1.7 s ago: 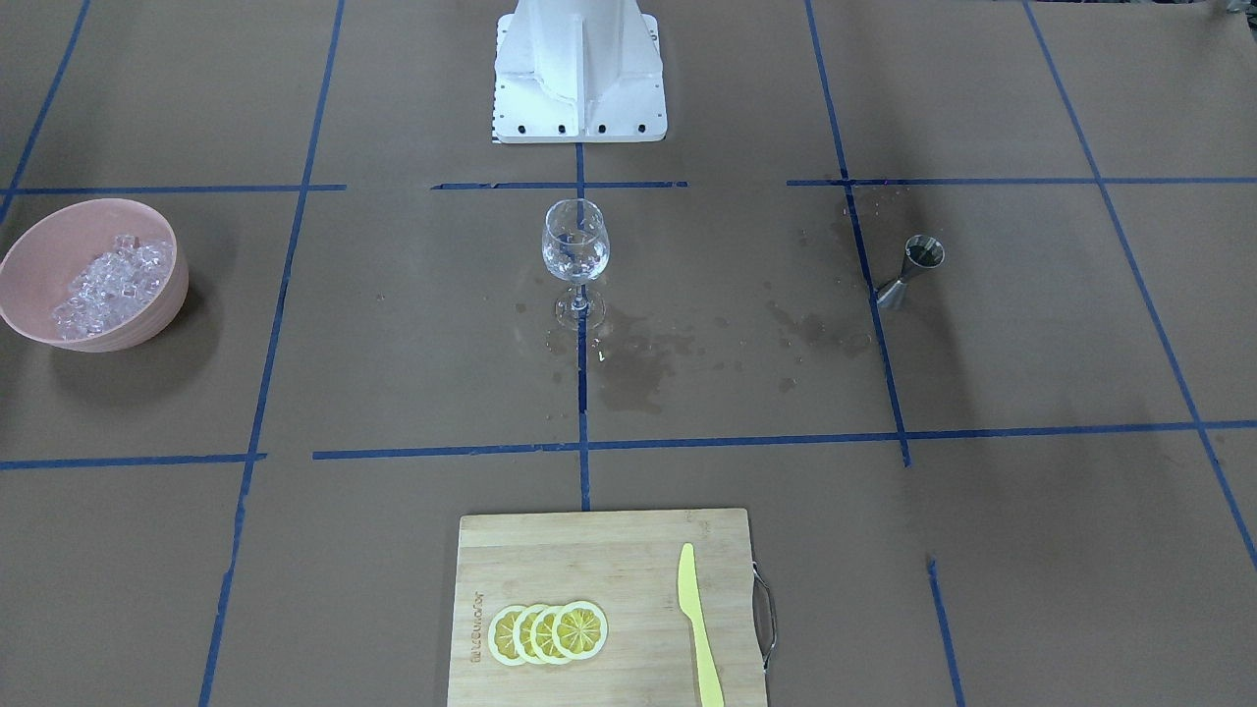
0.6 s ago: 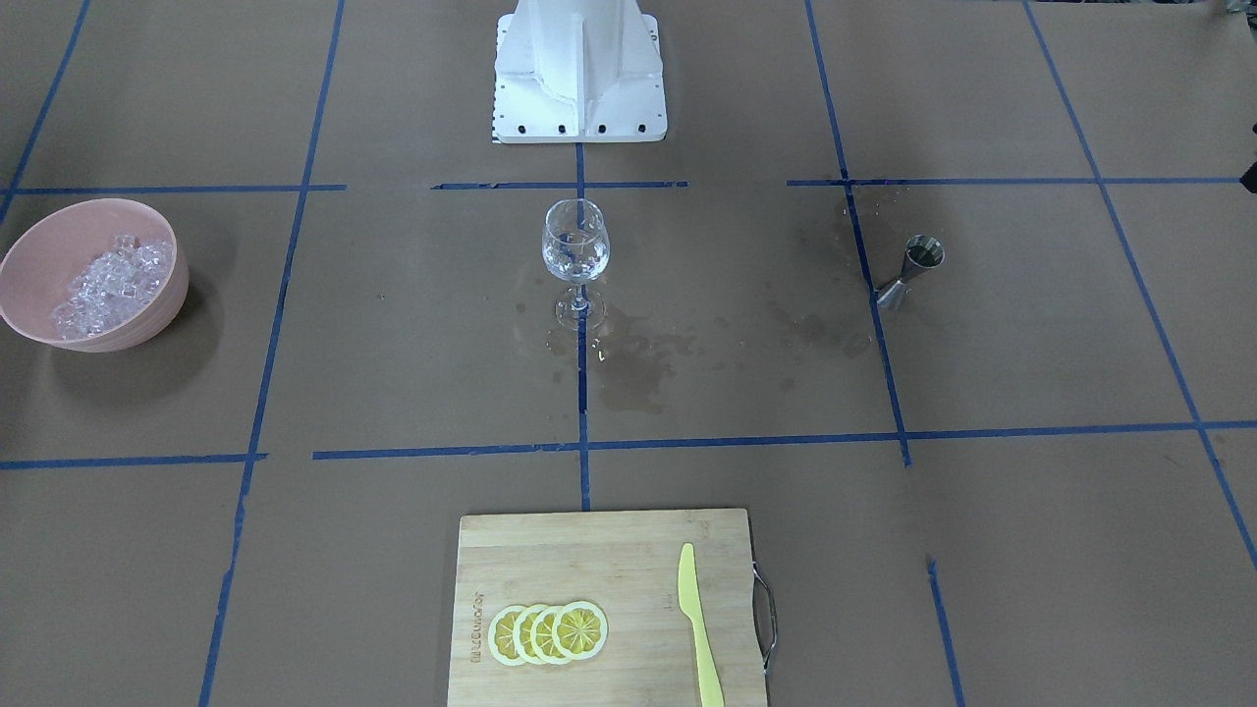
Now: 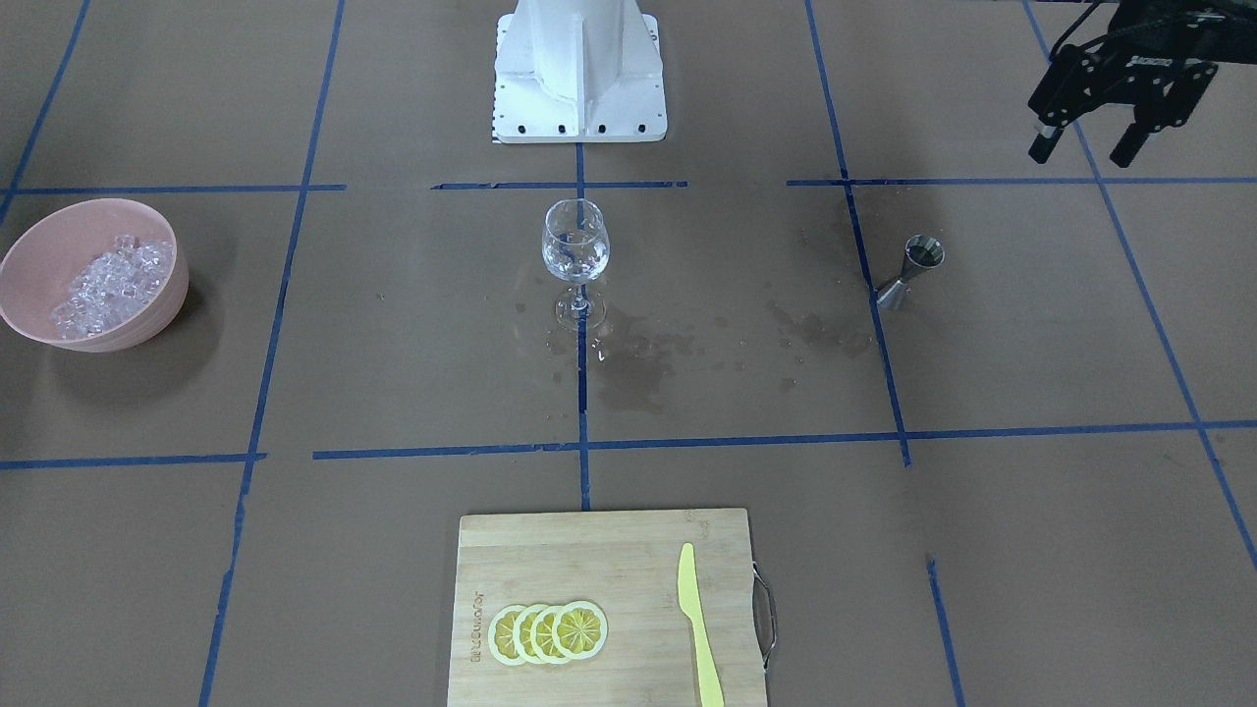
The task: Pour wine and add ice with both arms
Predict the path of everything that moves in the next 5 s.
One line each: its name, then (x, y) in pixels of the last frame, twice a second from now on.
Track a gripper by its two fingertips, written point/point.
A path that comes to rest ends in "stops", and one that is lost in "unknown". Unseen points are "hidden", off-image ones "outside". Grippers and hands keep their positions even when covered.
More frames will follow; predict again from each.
robot's left gripper: (1116, 166)/(1040, 161) (1001, 176)/(936, 178) (942, 171)/(883, 182) (926, 183)/(867, 199) (916, 218)/(860, 233) (921, 236)/(866, 251) (934, 249)/(880, 265) (919, 267)/(867, 282) (930, 277)/(882, 291) (937, 283)/(891, 297) (936, 285)/(893, 298)
robot's right gripper: outside outside outside outside outside outside outside outside outside (9, 258)/outside (9, 258)/outside

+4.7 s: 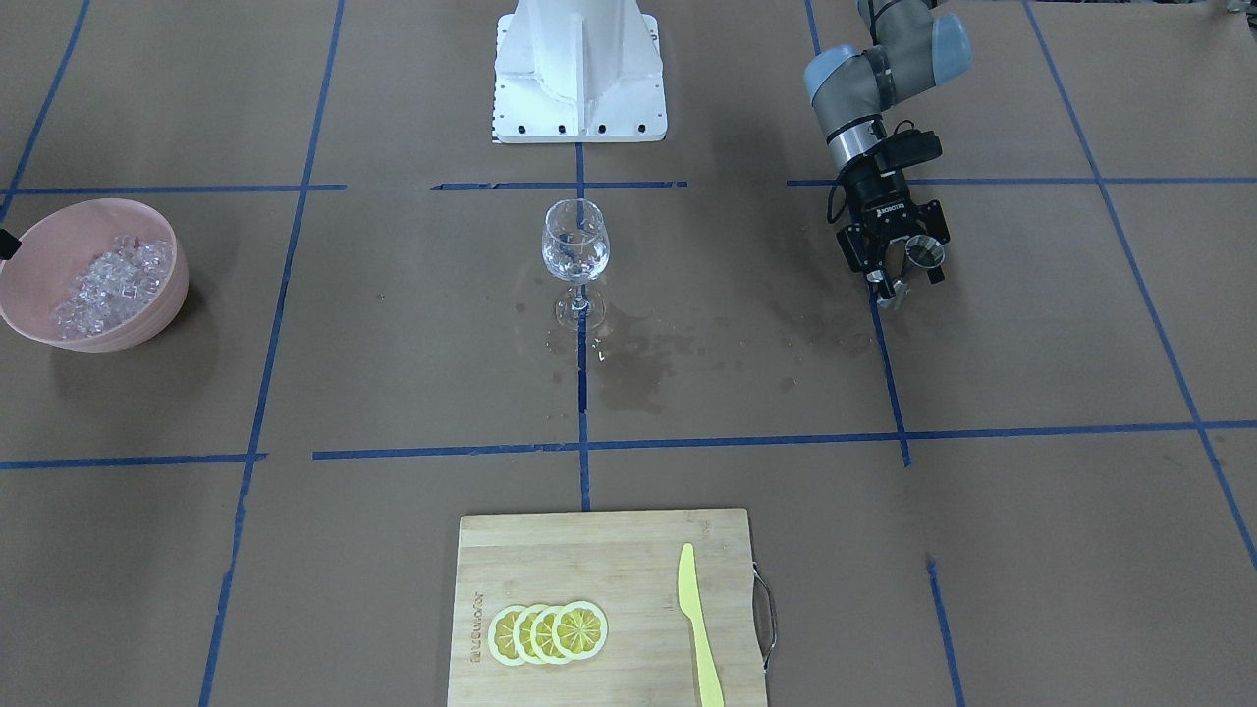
steel jigger: (909, 271) (909, 271) (909, 271) (910, 268) (911, 256) (887, 245) (844, 234) (825, 228) (819, 225) (772, 227) (719, 229)
robot's left gripper: (937, 284)/(892, 298) (935, 286)/(894, 299) (934, 288)/(896, 300) (924, 295)/(909, 300) (918, 281)/(905, 285) (912, 277)/(897, 280) (846, 269)/(830, 271) (835, 271)/(817, 272) (838, 270)/(818, 271) (783, 262)/(762, 263) (731, 275)/(711, 274)

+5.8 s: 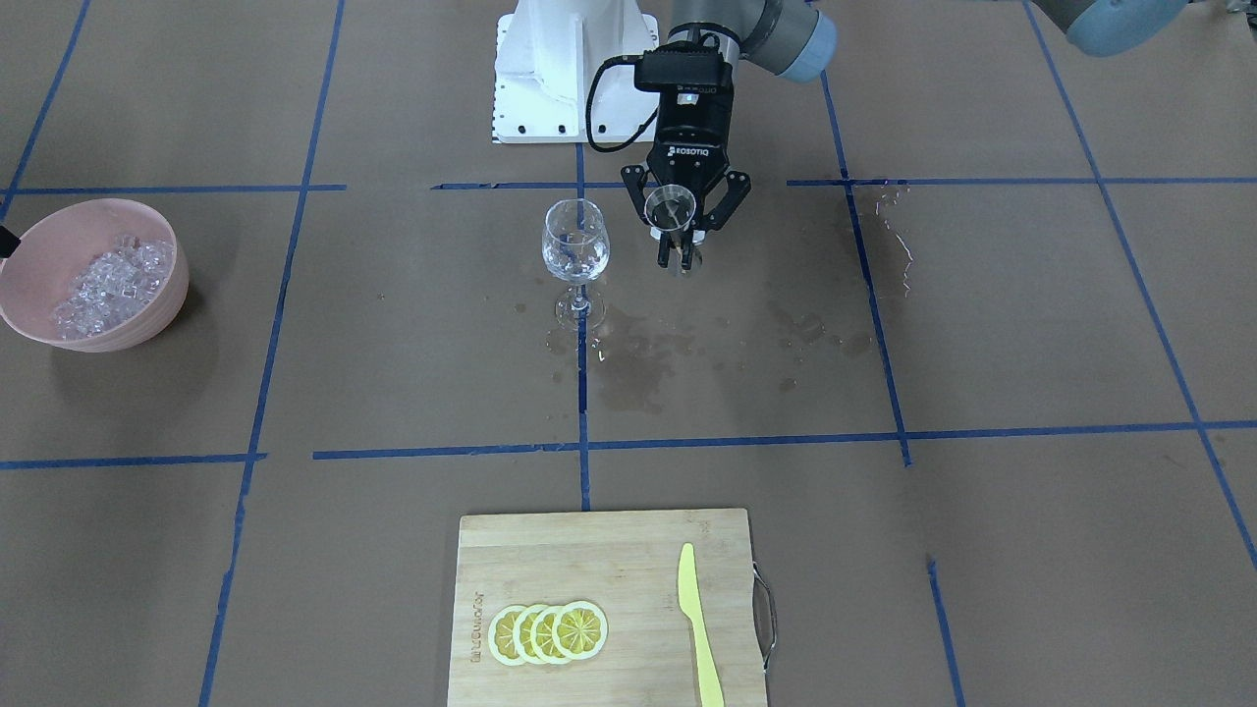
steel jigger: (674, 224) (654, 222) (643, 216) (637, 210) (632, 205) (628, 200) (631, 196) (637, 193) (639, 189) stops
robot's left gripper: (684, 268)/(666, 267) (664, 266)/(646, 264) (655, 257)/(639, 256) (644, 244)/(630, 244) (635, 235)/(624, 237) (633, 230)/(624, 233) (640, 231)/(633, 235) (641, 222)/(637, 228) (644, 216)/(642, 223) (642, 217)/(642, 224) (636, 210)/(636, 217)

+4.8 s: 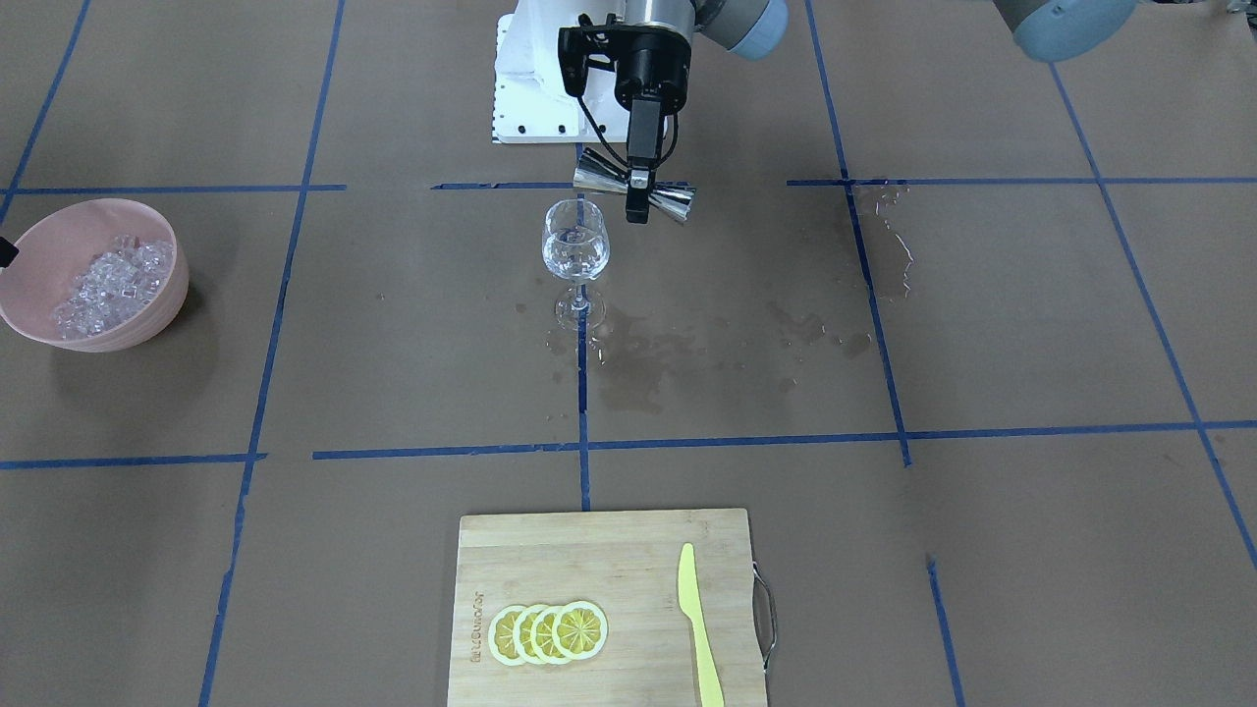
steel jigger: (634, 187) (641, 169) (670, 163) (696, 157) (716, 150) (753, 156) (791, 166) (811, 169) (815, 170) (821, 171) (831, 174)
robot's left gripper: (637, 215)/(637, 222) (643, 195)/(638, 203) (683, 194)/(670, 199) (701, 190)/(684, 191) (724, 182)/(704, 183) (763, 191)/(742, 191) (809, 204)/(789, 204) (820, 206)/(801, 206) stops
robot's right gripper: (7, 265)/outside (11, 272)/outside (32, 272)/outside (69, 271)/outside (101, 268)/(20, 263) (126, 269)/(46, 262) (131, 274)/(51, 267) (137, 277)/(59, 270) (131, 279)/(77, 275) (130, 282)/(80, 278) (118, 282)/(96, 280)

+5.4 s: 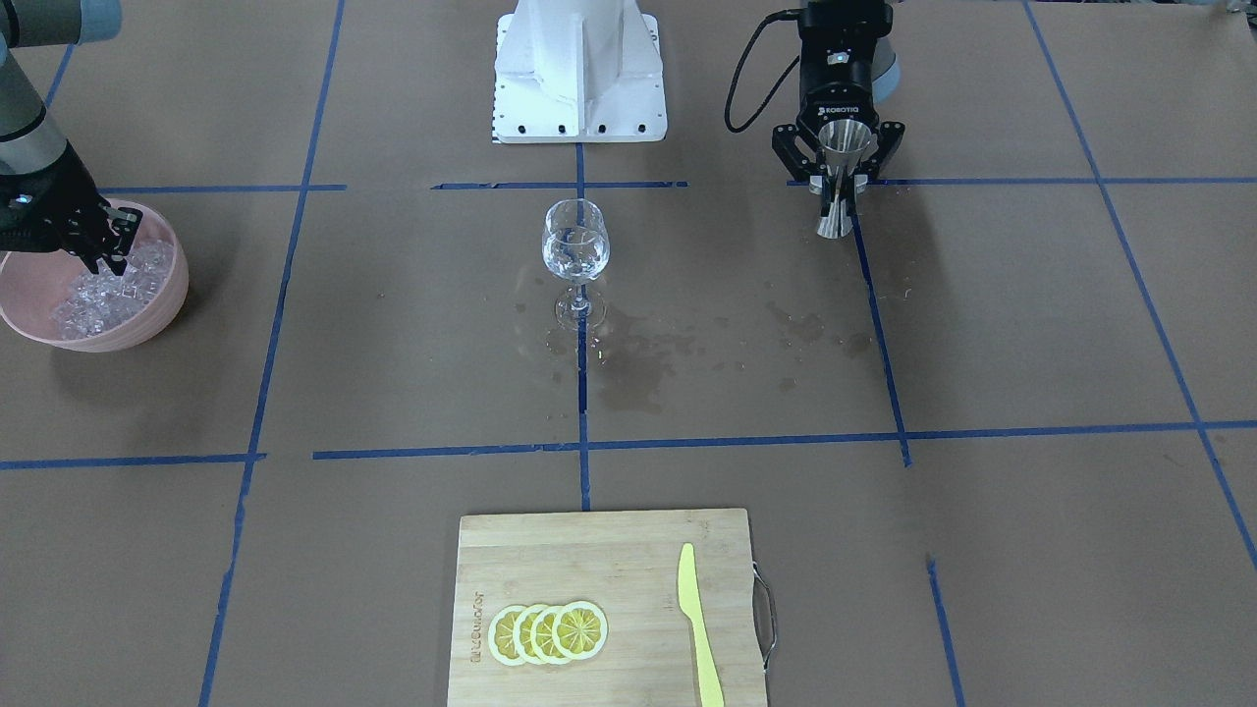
steel jigger: (839, 177) (872, 195) (905, 212) (932, 229) (935, 243) (926, 244) (917, 244) (913, 244) stops
clear ice cube: (112, 269) (116, 255) (119, 241) (127, 227) (150, 214) (158, 211) (165, 210) (172, 209) (180, 208) (188, 206) (196, 204)
robot's left gripper: (849, 212)/(829, 212) (888, 226)/(869, 226) (923, 238)/(905, 237) (934, 267)/(918, 266) (935, 277)/(920, 276) (932, 278)/(917, 277) (918, 274)/(904, 273) stops
robot's right gripper: (120, 274)/(102, 273) (120, 260)/(101, 260) (125, 245)/(107, 246) (136, 226)/(118, 227) (164, 217)/(146, 220) (174, 218)/(157, 220) (179, 218)/(161, 220) (190, 218)/(172, 221) (195, 216)/(177, 219) stops

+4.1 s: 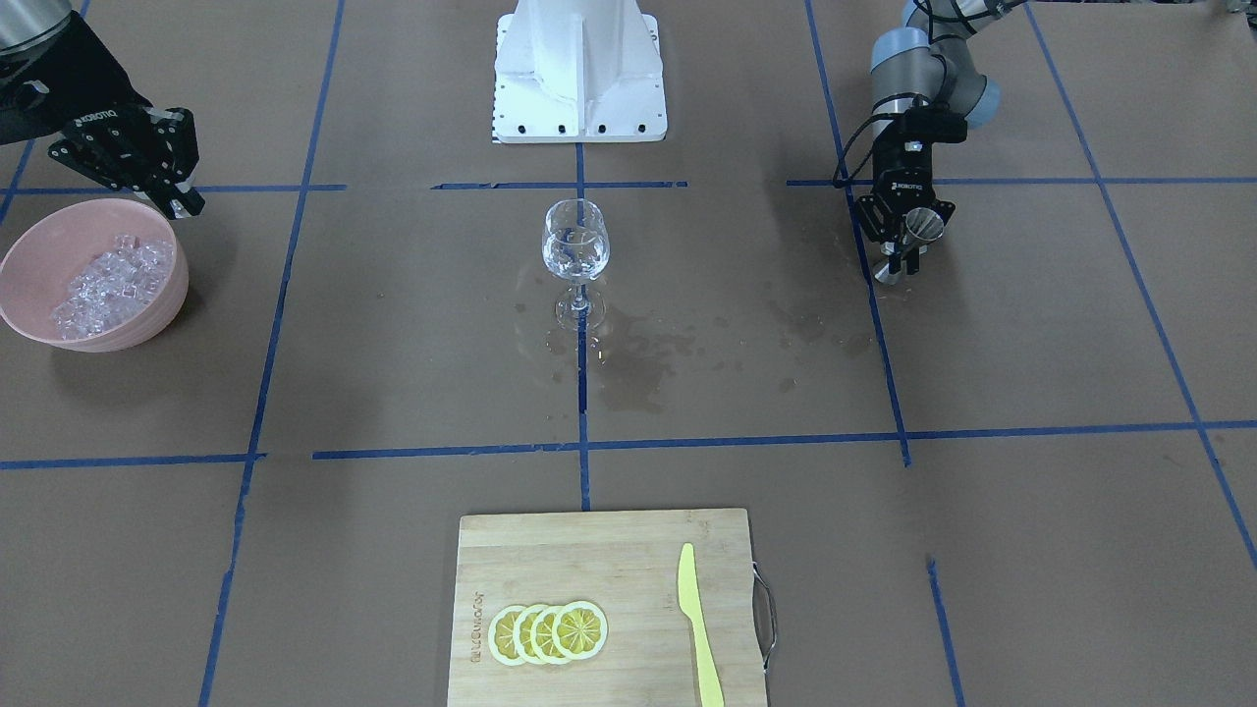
clear ice cube: (183, 208) (190, 206) (198, 203) (206, 200) (217, 195) (229, 190) (241, 185) (247, 182) (252, 180) (287, 171) (361, 154)
robot's left gripper: (910, 274)/(896, 273) (911, 276)/(897, 275) (911, 276)/(895, 275) (915, 276)/(889, 275) (926, 271)/(866, 266) (922, 269)/(860, 263) (935, 260)/(871, 253) (943, 245)/(879, 237) (916, 235)/(854, 223) (913, 208)/(854, 195) (899, 187)/(842, 173)
robot's right gripper: (197, 215)/(179, 218) (201, 212)/(183, 215) (202, 211)/(185, 215) (218, 208)/(201, 212) (238, 198)/(221, 203) (248, 194)/(231, 199) (254, 191)/(237, 197) (260, 189)/(243, 195) (266, 186)/(249, 192) (275, 181)/(258, 187) (341, 161)/(324, 169)

